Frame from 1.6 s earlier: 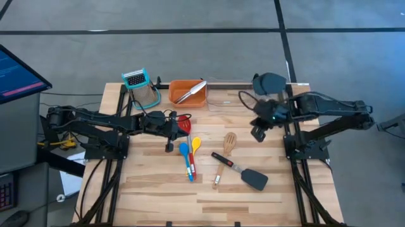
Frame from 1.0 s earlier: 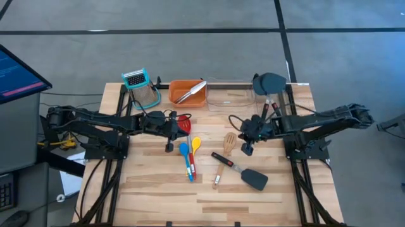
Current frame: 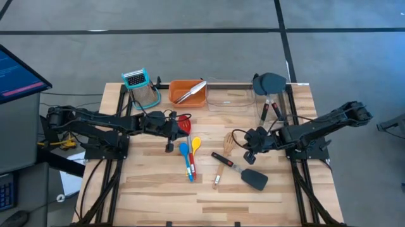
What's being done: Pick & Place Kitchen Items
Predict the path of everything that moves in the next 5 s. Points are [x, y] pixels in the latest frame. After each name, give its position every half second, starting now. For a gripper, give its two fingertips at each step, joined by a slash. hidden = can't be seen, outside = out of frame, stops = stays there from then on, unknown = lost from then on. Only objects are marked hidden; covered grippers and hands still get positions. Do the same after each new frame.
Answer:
robot's left gripper: [189, 136]/[189, 136] [192, 134]/[191, 135] [197, 136]/[197, 136] [195, 133]/[195, 133] [186, 118]/[186, 118] [176, 118]/[178, 122] [176, 112]/[178, 116] [176, 118]/[179, 122] [181, 115]/[184, 119] stops
robot's right gripper: [243, 146]/[243, 146] [238, 132]/[238, 132] [234, 125]/[234, 125] [235, 126]/[235, 126] stops

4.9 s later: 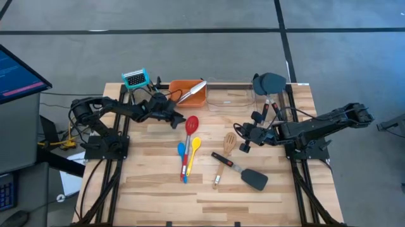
red slotted spoon: [188, 143] [188, 143] [188, 143] [186, 144] [184, 140] [184, 126] [186, 108] [201, 94] [216, 79] [222, 77] [222, 83]
blue spoon: [182, 160] [182, 160] [182, 160] [179, 160] [174, 160] stops
robot's left gripper: [183, 117]/[186, 120] [185, 119]/[187, 122] [186, 120]/[188, 124] [191, 122]/[193, 125] [194, 122]/[194, 122] [190, 104]/[190, 104] [189, 88]/[189, 88] [214, 63]/[214, 63] [228, 51]/[228, 51] [231, 65]/[231, 65] [231, 68]/[231, 68]
robot's right gripper: [236, 128]/[236, 128] [236, 128]/[236, 128] [236, 128]/[236, 128] [236, 128]/[236, 128] [237, 127]/[237, 127] [238, 126]/[238, 126] [248, 122]/[248, 122] [251, 126]/[251, 126] [251, 124]/[251, 124] stops

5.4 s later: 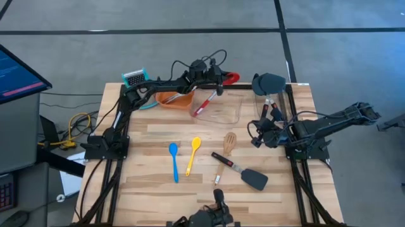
red slotted spoon: [218, 91] [220, 99] [221, 102] [223, 102] stops
robot's left gripper: [232, 76]/[232, 76] [237, 86]/[237, 86] [239, 89]/[239, 90] [241, 89]/[241, 95] [241, 87]/[241, 91] [207, 119]/[207, 119] [181, 142]/[181, 142] stops
robot's right gripper: [252, 121]/[252, 121] [254, 118]/[254, 118] [254, 118]/[254, 118] [254, 118]/[254, 118] [254, 119]/[254, 119] [253, 121]/[253, 121] [245, 125]/[245, 125] [238, 155]/[238, 155] [236, 165]/[236, 165] [234, 166]/[234, 166] [233, 163]/[233, 163]

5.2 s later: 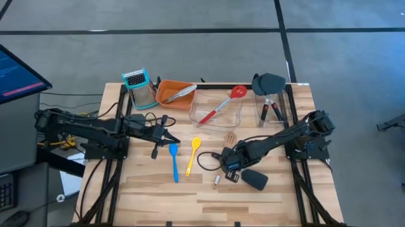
black spatula: [244, 173] [244, 173] [244, 173] [244, 172] [241, 164] [248, 145] [260, 120] [273, 95] [272, 97] [271, 100] [271, 101]
robot's right gripper: [233, 164]/[233, 164] [231, 164]/[232, 163] [231, 170]/[234, 161] [231, 166]/[232, 164] [231, 165]/[232, 162] [235, 123]/[237, 121] [258, 87]/[261, 85] [272, 86]/[275, 85] [273, 89]/[275, 89] [266, 92]/[272, 90] [253, 84]/[262, 80]

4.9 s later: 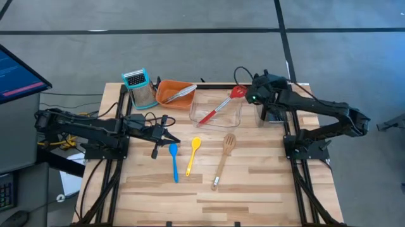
robot's left gripper: [180, 142]/[180, 142] [180, 142]/[180, 142] [180, 142]/[180, 142] [180, 142]/[180, 142] [178, 148]/[178, 148] [179, 144]/[179, 145] [194, 153]/[194, 153] [204, 143]/[204, 143] [216, 131]/[216, 131] [228, 136]/[228, 136] [235, 130]/[235, 130]
robot's right gripper: [257, 85]/[267, 80] [243, 106]/[245, 103] [239, 138]/[239, 137] [229, 151]/[229, 151] [228, 147]/[228, 147] [228, 142]/[228, 141] [231, 142]/[231, 142] [242, 126]/[242, 126] [245, 123]/[245, 122] stops

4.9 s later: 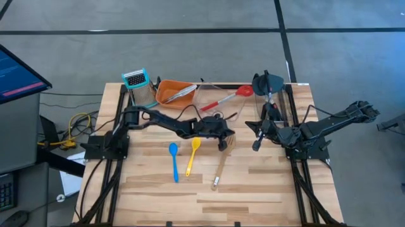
robot's left gripper: [234, 132]/[234, 132] [235, 123]/[235, 123] [232, 144]/[232, 144] [197, 138]/[198, 138] [200, 147]/[200, 147] [193, 143]/[197, 147] [192, 146]/[197, 149] [196, 153]/[200, 156] [205, 141]/[209, 143] [209, 148]/[213, 151] [192, 145]/[196, 148]

